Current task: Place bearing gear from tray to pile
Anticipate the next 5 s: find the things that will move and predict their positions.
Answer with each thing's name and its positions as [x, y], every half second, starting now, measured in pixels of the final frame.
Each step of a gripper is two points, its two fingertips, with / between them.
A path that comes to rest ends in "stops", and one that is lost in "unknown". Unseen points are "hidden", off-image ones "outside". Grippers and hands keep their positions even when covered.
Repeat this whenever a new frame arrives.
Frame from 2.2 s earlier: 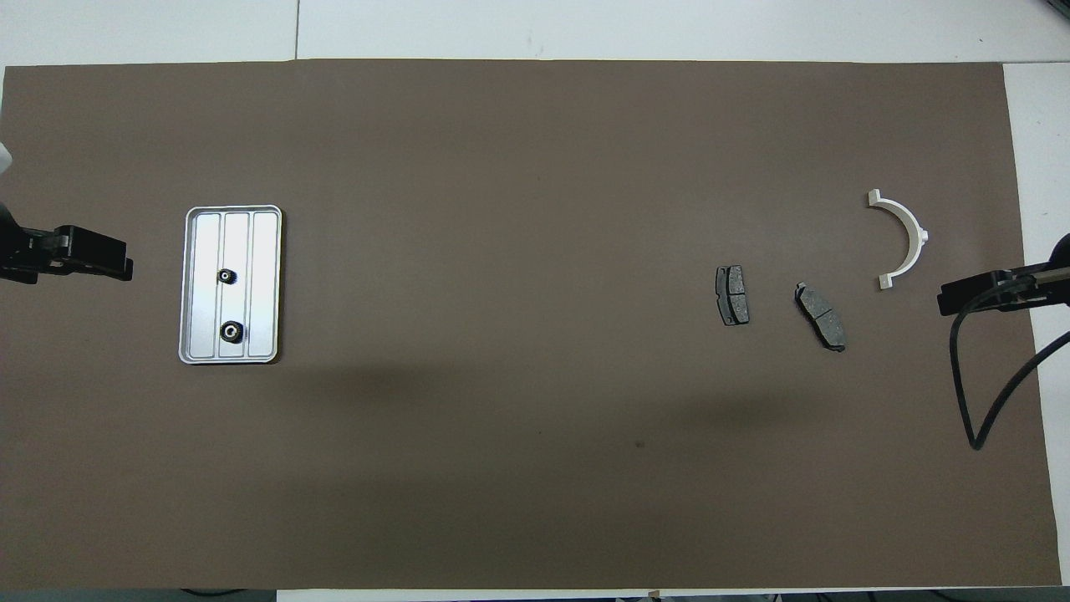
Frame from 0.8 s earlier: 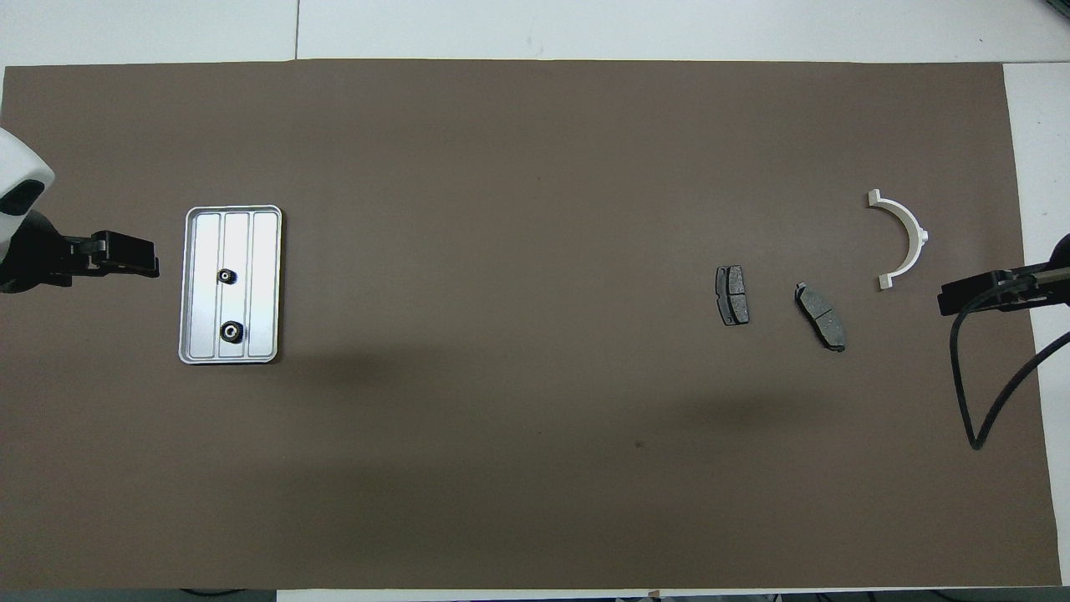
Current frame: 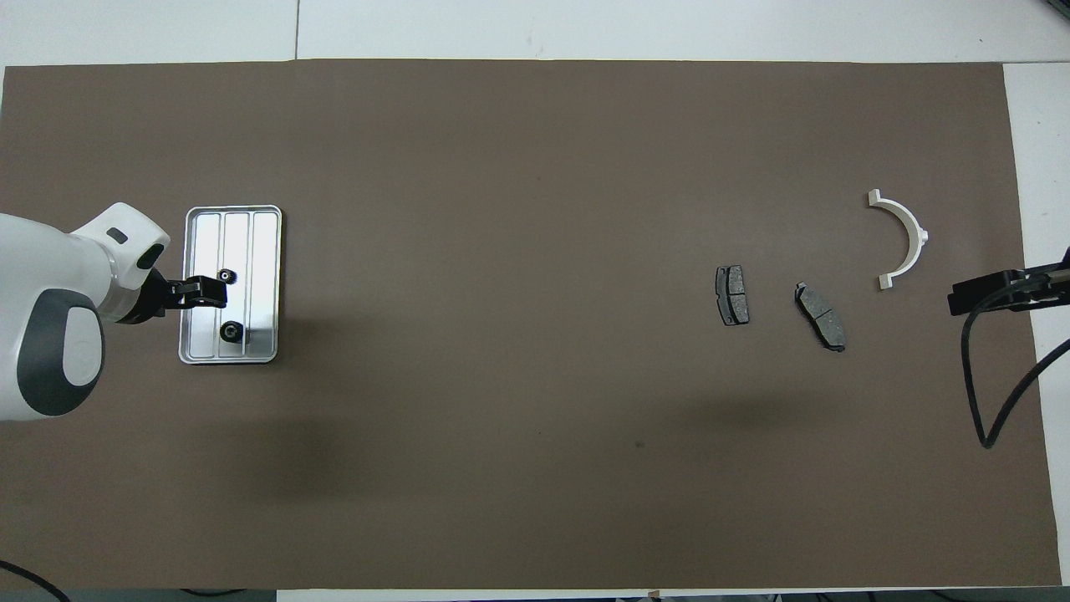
larger black bearing gear: [231, 331] [231, 331] [231, 331] [231, 331] [231, 331] [244, 313] hidden hidden hidden [497, 298] [497, 298]
robot's left gripper: [215, 296]/[158, 305] [237, 315]/[188, 323] [242, 318]/[193, 328] [246, 323]/[202, 332] [239, 323]/[217, 328] [292, 276]/[271, 285] [462, 253]/[443, 266] [500, 277]/[483, 289] [506, 285]/[484, 300] [461, 254]/[410, 288] [297, 249]/[240, 270]
robot's right gripper: [1052, 295]/[960, 303] [1048, 294]/[957, 303] [1049, 295]/[958, 303] [1049, 295]/[958, 304] [1049, 296]/[957, 305] [1049, 296]/[958, 305] [1049, 296]/[958, 305] [1066, 287]/[976, 298] [1063, 287]/[973, 300] [1061, 287]/[972, 299] [1006, 233]/[924, 247]

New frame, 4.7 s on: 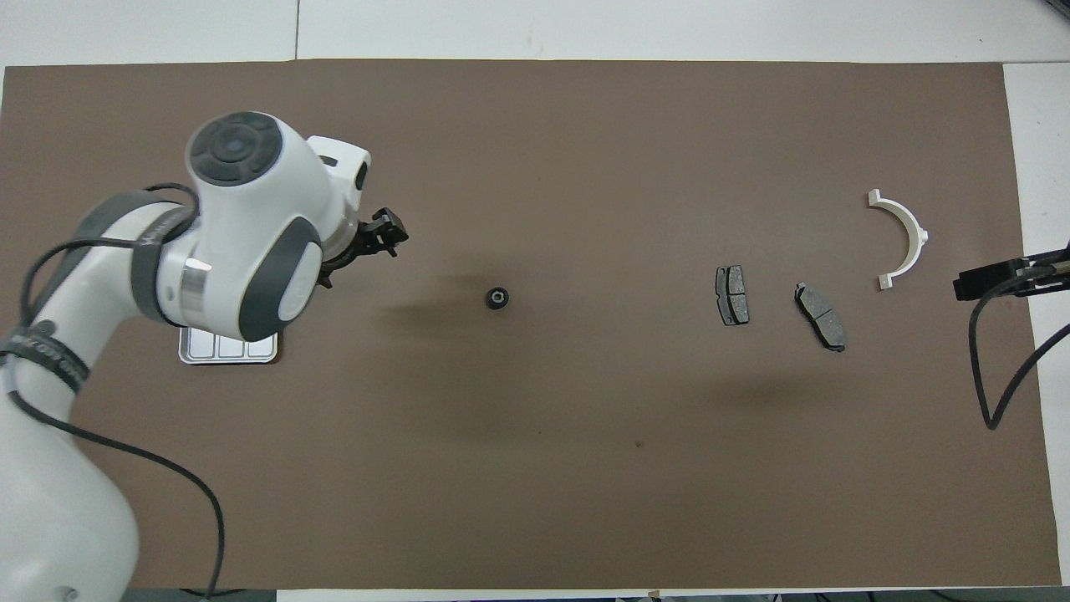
robot's left gripper: [389, 247]/[330, 277] [261, 249]/[209, 264] [237, 258]/[193, 265] [234, 261]/[191, 264] [241, 269]/[199, 272] [241, 272]/[204, 275] [240, 273]/[209, 276] [240, 272]/[209, 274] [234, 272]/[219, 273] [223, 275]/[208, 277] [211, 271]/[196, 274]
robot's right gripper: [1053, 276]/[966, 288] [933, 201]/[854, 213] [671, 228]/[600, 226] [555, 271]/[488, 275] [537, 295]/[477, 301] [545, 303]/[486, 309] [543, 301]/[485, 306] [532, 292]/[474, 296] [526, 298]/[469, 302] [523, 301]/[472, 304] [507, 301]/[485, 302]

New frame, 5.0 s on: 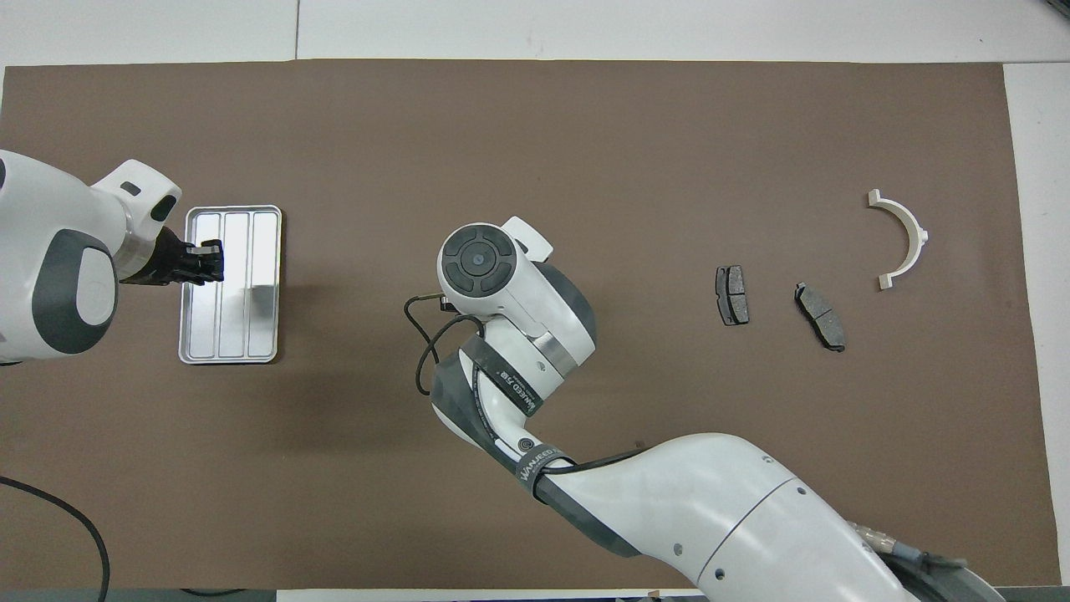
smaller black bearing gear: [214, 271] [279, 256] hidden hidden hidden [500, 303] [500, 303] [500, 303] [500, 303] hidden hidden
robot's left gripper: [212, 271]/[197, 274] [270, 256]/[256, 262] [409, 257]/[395, 265] [506, 286]/[493, 294] [506, 295]/[493, 303] [484, 264]/[439, 294] [266, 222]/[198, 256] [109, 265]/[26, 298] [71, 280]/outside [93, 261]/[5, 280] [99, 262]/[11, 280]
robot's right gripper: [506, 301]/[486, 302] [545, 267]/[523, 268] [808, 180]/[783, 186] [851, 209]/[830, 215] [839, 226]/[819, 232] [837, 242]/[817, 248] [844, 240]/[806, 251] [807, 214]/[744, 223] [646, 248]/[578, 248] [538, 300]/[476, 297] [528, 298]/[474, 296]

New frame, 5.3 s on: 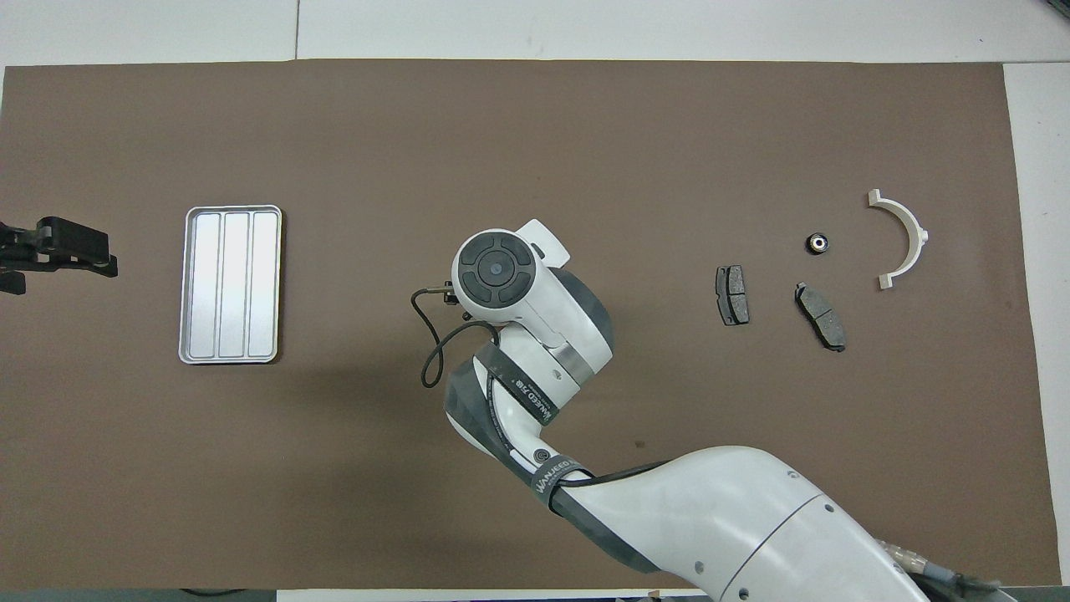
robot's left gripper: [102, 265]/[14, 282] [110, 265]/[23, 281] [122, 270]/[34, 283] [146, 269]/[58, 279] stops
robot's right gripper: [529, 298]/[476, 296] [526, 301]/[482, 299] [526, 293]/[511, 292] [652, 207]/[636, 209] [822, 192]/[807, 196] [801, 225]/[787, 229] [786, 235]/[773, 239] [784, 238]/[770, 241] [785, 240]/[766, 244] [811, 223]/[751, 232] [994, 166]/[905, 176]

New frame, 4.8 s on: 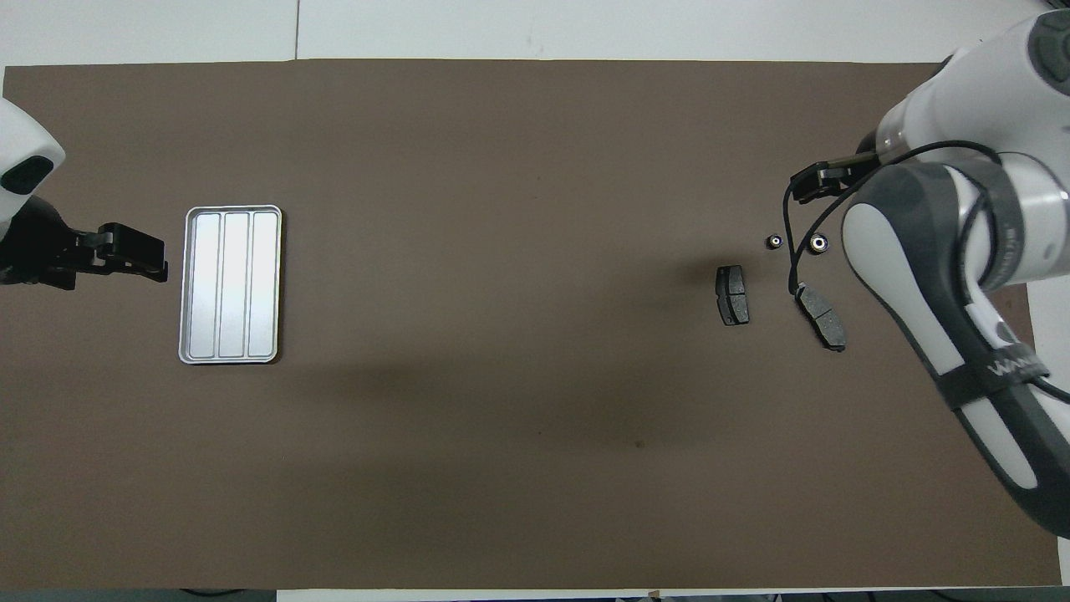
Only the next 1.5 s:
robot's right gripper: [878, 184]/[805, 194] outside/[998, 200] outside/[985, 285] [1041, 301]/[948, 298]

